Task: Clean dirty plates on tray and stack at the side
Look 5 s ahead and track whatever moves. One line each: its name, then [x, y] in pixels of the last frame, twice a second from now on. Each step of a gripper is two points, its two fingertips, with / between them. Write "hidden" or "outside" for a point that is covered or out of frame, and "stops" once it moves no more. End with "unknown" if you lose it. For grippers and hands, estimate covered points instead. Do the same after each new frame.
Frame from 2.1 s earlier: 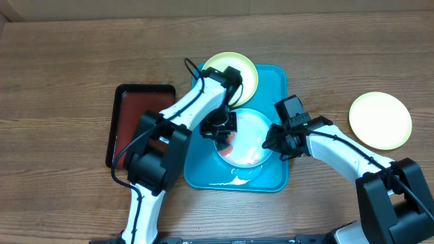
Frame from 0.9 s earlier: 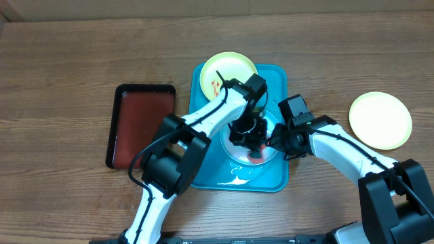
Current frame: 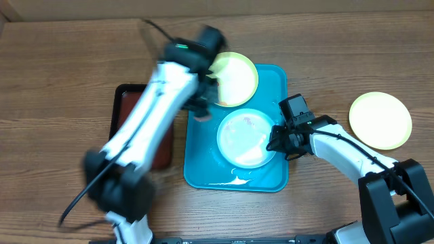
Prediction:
light blue plate: [247, 138] [246, 143] [213, 115] [162, 100] [132, 110] [131, 108] [147, 105] [192, 89] [299, 64] [380, 111] [382, 119]
green and pink sponge: [202, 110] [163, 130] [151, 137] [151, 138] [151, 138] hidden hidden [151, 138] stops
robot's left gripper: [196, 103]/[196, 103] [147, 128]/[148, 128] [123, 119]/[149, 108] [72, 96]/[104, 70] [72, 101]/[106, 76] [71, 102]/[105, 77] [70, 102]/[104, 77] [70, 103]/[104, 78] [74, 104]/[108, 80] stops
robot's right gripper: [276, 146]/[276, 146] [276, 149]/[276, 149] [257, 116]/[257, 116] [183, 85]/[183, 85] [163, 101]/[163, 101] [162, 99]/[162, 99] [163, 98]/[163, 98] [204, 85]/[204, 85] [353, 89]/[353, 89] [397, 139]/[403, 150] [311, 82]/[326, 88]

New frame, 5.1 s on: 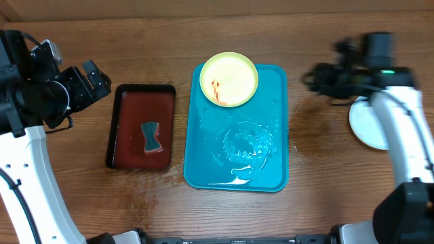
yellow plate: [229, 79] [229, 79] [234, 97] [235, 109] [235, 120] [236, 129] stops
green and pink sponge: [151, 138] [151, 138] [151, 138] [151, 138] [151, 138] [151, 138] [152, 142] [146, 133] [141, 124] [136, 116] [169, 111]
robot's left gripper: [74, 103]/[109, 81] [81, 106]/[114, 89] [88, 104]/[121, 89] [104, 99]/[139, 88] [114, 119]/[144, 106] [142, 145]/[161, 138] [143, 149]/[157, 144] [144, 140]/[151, 137] [146, 138]/[146, 138] [135, 108]/[135, 108] [139, 107]/[139, 107]
robot's right gripper: [294, 81]/[310, 84] [249, 80]/[265, 77] [264, 97]/[264, 97] [268, 130]/[269, 131] [259, 119]/[270, 121] [261, 116]/[271, 116] [263, 118]/[272, 118] [263, 118]/[272, 118] [277, 110]/[288, 111] [257, 126]/[267, 125] [258, 130]/[258, 130]

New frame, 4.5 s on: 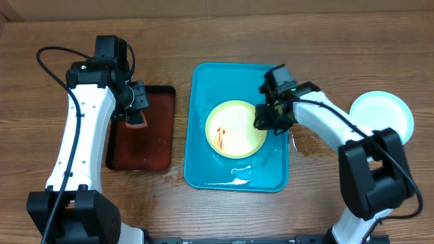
yellow plate: [236, 129] [233, 130] [230, 130] [230, 130] [229, 130] [229, 131] [235, 118] [237, 115] [237, 117] stops
green and pink sponge: [136, 116] [169, 111] [199, 111] [220, 134] [228, 133] [235, 131] [234, 128] [220, 122] [222, 124] [225, 125] [205, 118]
robot's left gripper: [135, 108]/[135, 108] [139, 107]/[139, 107] [212, 106]/[213, 106] [217, 129]/[217, 129] [212, 125]/[212, 125] [240, 124]/[241, 124] [240, 128]/[241, 128] [215, 116]/[215, 116] [234, 103]/[234, 103] [246, 123]/[246, 123] [210, 117]/[210, 117]
robot's right gripper: [257, 126]/[267, 125] [258, 130]/[258, 130] [258, 130]/[258, 130] [258, 130]/[258, 130] [257, 130]/[257, 130] [258, 130]/[258, 130] [267, 124]/[267, 124] stops

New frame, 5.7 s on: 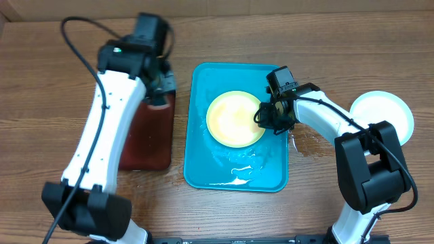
yellow plate: [236, 119] [239, 127] [208, 100] [146, 106] [132, 111] [133, 110] [133, 105] [154, 99] [222, 83] [340, 100] [375, 113]
green and pink sponge: [157, 98] [149, 138] [148, 134] [148, 134] hidden hidden hidden hidden [148, 134] stops
robot's left gripper: [156, 90]/[156, 90] [138, 125]/[153, 120] [112, 76]/[143, 62] [96, 65]/[135, 48] [95, 71]/[134, 53] stops
robot's right gripper: [265, 127]/[265, 127] [268, 132]/[268, 132] [237, 92]/[237, 92] [168, 96]/[168, 96] [163, 102]/[163, 102] [162, 100]/[162, 100] [165, 96]/[165, 96] [182, 93]/[182, 93] [277, 61]/[277, 61] [386, 117]/[386, 117] [381, 116]/[394, 139]

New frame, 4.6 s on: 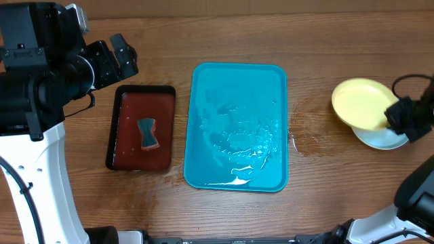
yellow plate: [364, 104] [378, 115] stops
robot's left gripper: [94, 71]/[134, 53] [94, 71]/[134, 53] [94, 71]/[134, 53] [94, 71]/[134, 53] [94, 71]/[134, 53] [94, 71]/[134, 54] [94, 71]/[134, 53] [101, 57]/[145, 46] [120, 90]/[162, 91] [112, 139]/[150, 136] [121, 146]/[155, 142]
robot's right gripper: [387, 127]/[387, 127] [365, 105]/[380, 126] [251, 116]/[279, 108] [285, 103]/[321, 84] [304, 143]/[341, 129] [298, 146]/[332, 135] stops

